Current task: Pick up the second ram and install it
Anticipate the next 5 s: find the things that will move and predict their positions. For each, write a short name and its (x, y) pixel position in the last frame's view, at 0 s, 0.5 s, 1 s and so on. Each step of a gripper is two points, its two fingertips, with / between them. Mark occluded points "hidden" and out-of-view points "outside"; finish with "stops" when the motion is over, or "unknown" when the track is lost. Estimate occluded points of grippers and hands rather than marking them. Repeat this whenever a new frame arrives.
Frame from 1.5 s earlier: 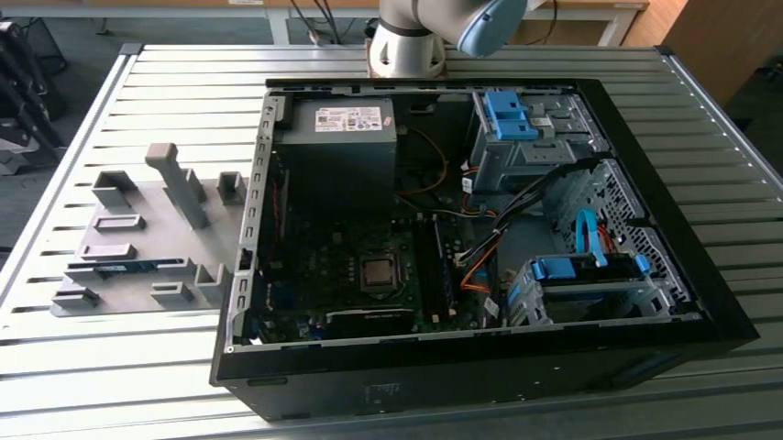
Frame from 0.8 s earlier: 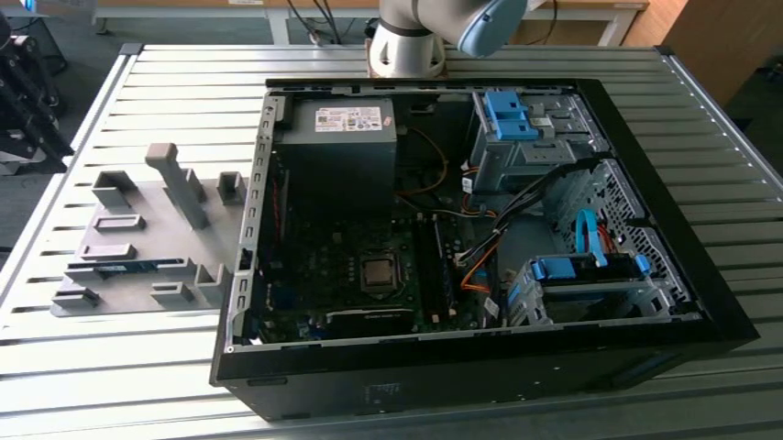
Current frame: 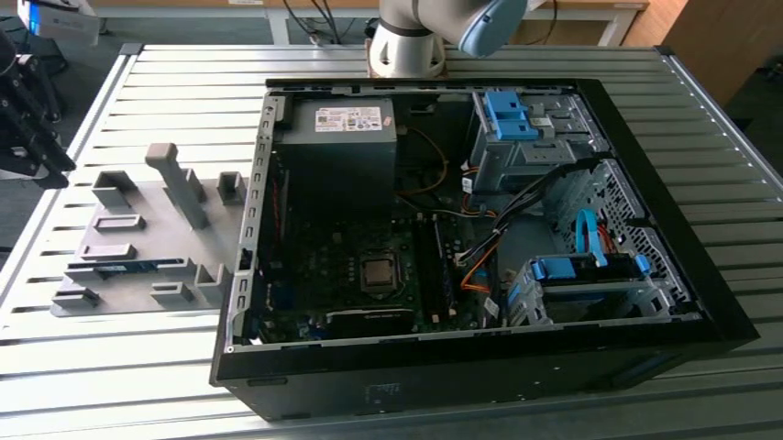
gripper: (68, 175)/(63, 191) (72, 181)/(65, 197) (77, 183)/(68, 204) (80, 186)/(71, 207) stops

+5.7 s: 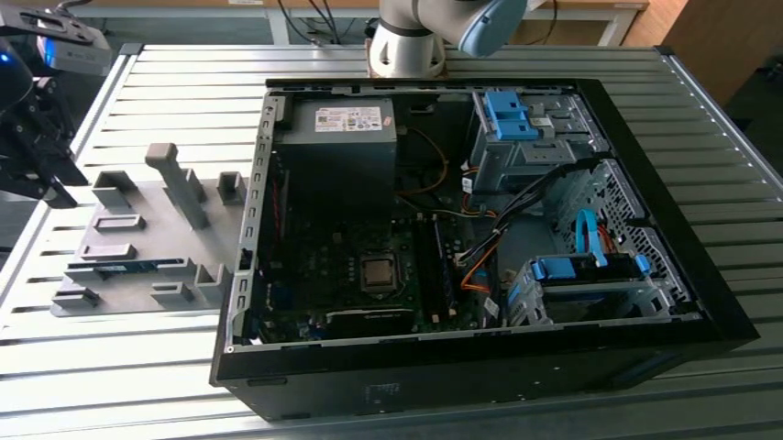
gripper: (80, 190)/(71, 211) (81, 191)/(71, 212) (82, 191)/(72, 212) (83, 192)/(73, 213) (83, 193)/(74, 214) (85, 195)/(75, 216) (87, 197)/(78, 218) (88, 199)/(79, 220) stops

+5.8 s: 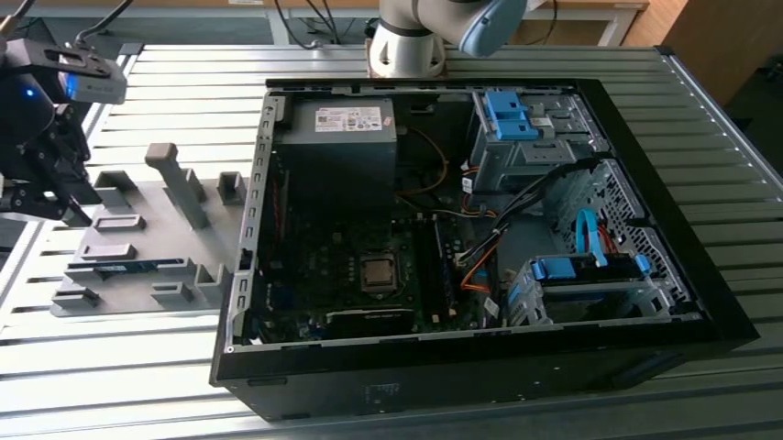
gripper: (94, 207)/(85, 228) (97, 213)/(88, 234) (99, 222)/(90, 242) (100, 226)/(92, 247) (101, 226)/(92, 247) (101, 226)/(93, 247) (101, 227)/(93, 247) (101, 227)/(93, 248) (104, 230)/(96, 250) (106, 234)/(99, 254) (111, 238)/(103, 258)

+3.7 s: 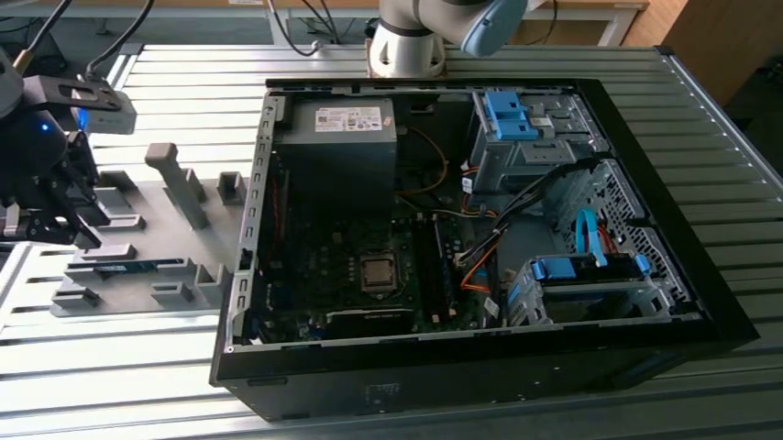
gripper: (103, 229)/(95, 249) (105, 231)/(97, 252) (108, 235)/(100, 256) (112, 240)/(104, 260) (115, 243)/(107, 263) stops

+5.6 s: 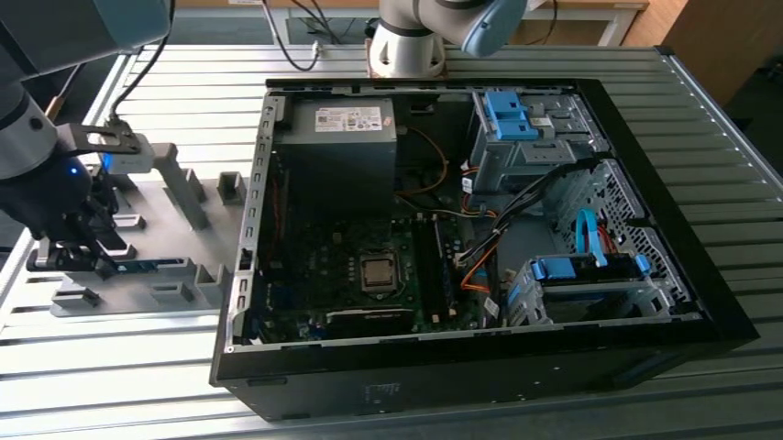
gripper: (120, 252)/(112, 272) (122, 255)/(115, 275) (122, 255)/(115, 275) (124, 258)/(117, 277) (125, 260)/(119, 279) (125, 263)/(120, 276) (125, 263)/(120, 276) (125, 265)/(122, 275) stops

